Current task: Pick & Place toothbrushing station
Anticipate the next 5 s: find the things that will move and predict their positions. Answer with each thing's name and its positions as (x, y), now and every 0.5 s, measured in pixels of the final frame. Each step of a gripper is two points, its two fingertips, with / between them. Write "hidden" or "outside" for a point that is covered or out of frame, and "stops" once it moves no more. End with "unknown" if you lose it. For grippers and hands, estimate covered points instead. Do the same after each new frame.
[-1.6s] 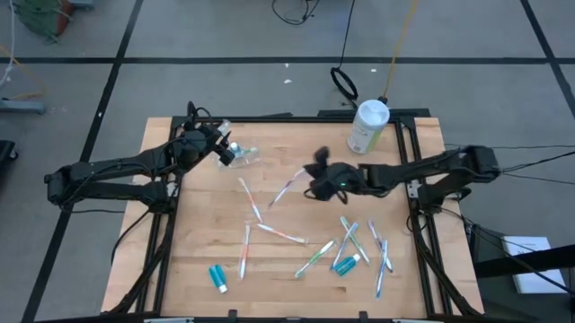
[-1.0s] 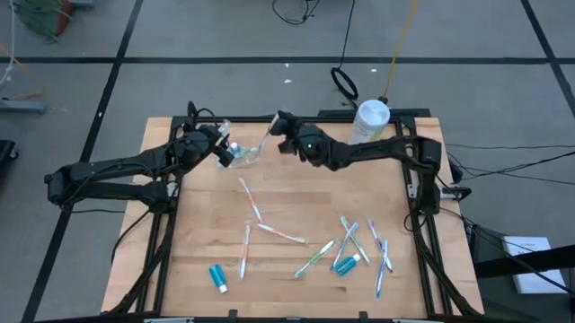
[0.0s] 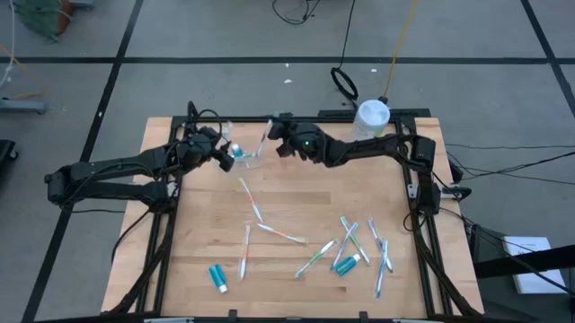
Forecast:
blue wrapped toothbrush: (263, 140) (260, 154) (256, 163) (249, 154) stops
green wrapped toothbrush: (225, 142) (227, 147) (229, 151) stops
teal toothpaste tube: (237, 153) (238, 161) (239, 167) stops
robot's left gripper: (223, 134)/(231, 141) (222, 136)/(230, 143) (222, 136)/(230, 143) (226, 141)/(233, 148) (231, 144)/(237, 152) (249, 156)/(253, 168) (253, 198)/(250, 211) (262, 217)/(257, 229) (264, 235)/(259, 247) (243, 269)/(236, 281) (225, 290)/(218, 300)
robot's right gripper: (272, 118)/(271, 118) (262, 135)/(260, 136) (258, 151)/(255, 149) (286, 137)/(284, 131) (301, 132)/(303, 125) (309, 155)/(311, 146) (313, 157)/(315, 149) (313, 157)/(315, 149) (313, 157)/(315, 149) (313, 162)/(316, 154) (316, 168)/(318, 161)

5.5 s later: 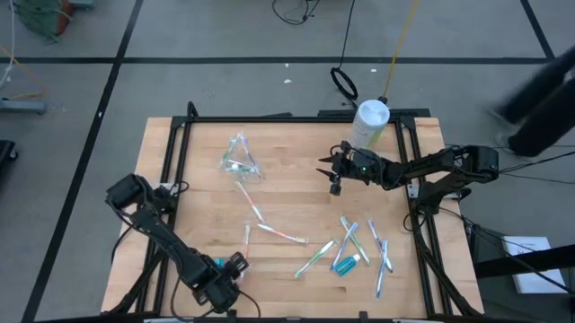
teal toothpaste tube: (219, 271) hidden (217, 271) (217, 271) (217, 271) (215, 252) (217, 211) (223, 162) (231, 148) (233, 151) (234, 157)
robot's left gripper: (235, 275)/(226, 283) (227, 278)/(216, 284) (223, 276)/(212, 281) (224, 276)/(213, 280) (228, 280)/(217, 286) (219, 269)/(215, 271) (240, 203)/(240, 208) (254, 153)/(257, 159) (232, 132)/(237, 136) (233, 142)/(237, 145) (234, 147)/(239, 149)
robot's right gripper: (316, 168)/(318, 161) (316, 168)/(318, 160) (317, 169)/(319, 162) (316, 169)/(318, 161) (314, 166)/(316, 158) (311, 172)/(313, 165) (309, 179)/(311, 172) (312, 184)/(313, 177) stops

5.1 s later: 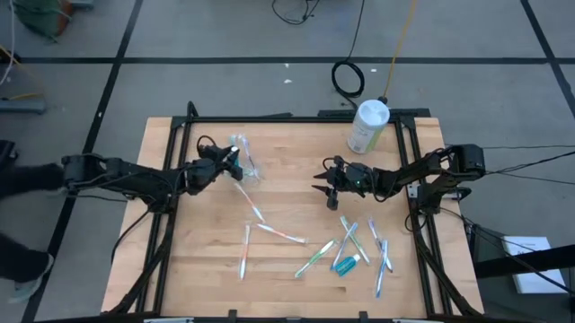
orange wrapped toothbrush: (244, 251) (244, 251) (244, 251) (244, 251) (245, 251) (245, 254) (245, 256) (261, 230) (255, 202) (250, 173) (251, 167)
robot's left gripper: (234, 147)/(239, 150) (235, 140)/(243, 147) (250, 176)/(251, 186) (245, 201)/(248, 208) (243, 224)/(248, 228) (245, 228)/(250, 233) (253, 231)/(253, 232) (264, 213)/(264, 213) (248, 155)/(248, 155) (248, 150)/(248, 150) (255, 163)/(255, 164)

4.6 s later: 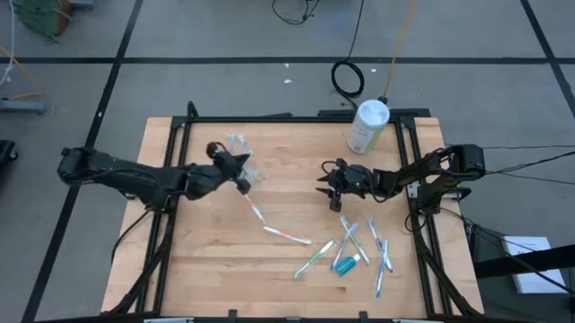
green wrapped toothbrush: (315, 258) (315, 258) (315, 258) (315, 258) (311, 250) (301, 229) (291, 208) (287, 196) (287, 196) (286, 196) (279, 191)
robot's left gripper: (249, 154)/(249, 154) (255, 164)/(255, 164) (254, 158)/(259, 165) (252, 157)/(257, 167) (252, 158)/(258, 167) (257, 166)/(262, 176) (264, 176)/(266, 187) (276, 191)/(276, 203) (279, 189)/(280, 201) (280, 187)/(281, 198) (280, 191)/(280, 192)
robot's right gripper: (315, 188)/(317, 181) (315, 188)/(317, 181) (311, 193)/(312, 185) (321, 238)/(319, 229) (318, 258)/(315, 250) (309, 250)/(308, 248) (292, 206)/(292, 204) (289, 196)/(289, 195) (289, 196)/(289, 195) (289, 197)/(289, 195) (288, 191)/(288, 184)

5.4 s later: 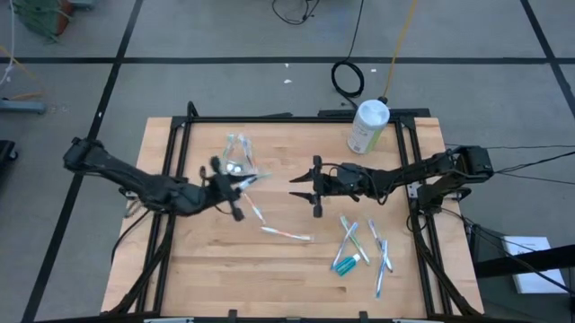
green wrapped toothbrush: (252, 179) (228, 160) (216, 148) (220, 150) stops
robot's left gripper: (256, 176)/(256, 177) (208, 141)/(209, 142) (208, 147)/(209, 148) (213, 150)/(215, 151) (215, 145)/(220, 149) (215, 132)/(224, 139) (232, 161)/(235, 171) (237, 199)/(237, 211) (233, 208)/(238, 217) (240, 190)/(249, 194) (241, 193)/(250, 197)

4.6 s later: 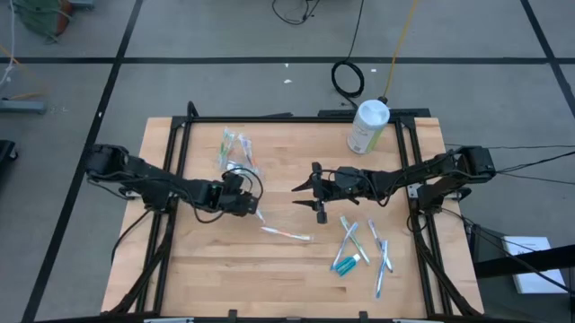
blue wrapped toothbrush: (249, 156) (239, 154) (239, 154) (242, 156) (245, 158) (247, 157) (248, 155) (250, 145) (251, 142) (250, 144) (246, 147)
teal toothpaste tube: (237, 169) (238, 156) (238, 156) (238, 158) (238, 159) (238, 160) (238, 160) (238, 158) (238, 157) hidden (237, 160)
teal toothpaste tube: (231, 168) (231, 154) (231, 154) hidden hidden hidden hidden hidden (231, 157) hidden (231, 160)
robot's left gripper: (243, 190)/(252, 194) (243, 193)/(251, 197) (233, 179)/(241, 185) (223, 164)/(232, 170) (233, 150)/(242, 157) (209, 158)/(215, 163) (232, 160)/(232, 160) (237, 141)/(238, 142) (236, 133)/(237, 133) (246, 154)/(246, 154) (247, 133)/(248, 133)

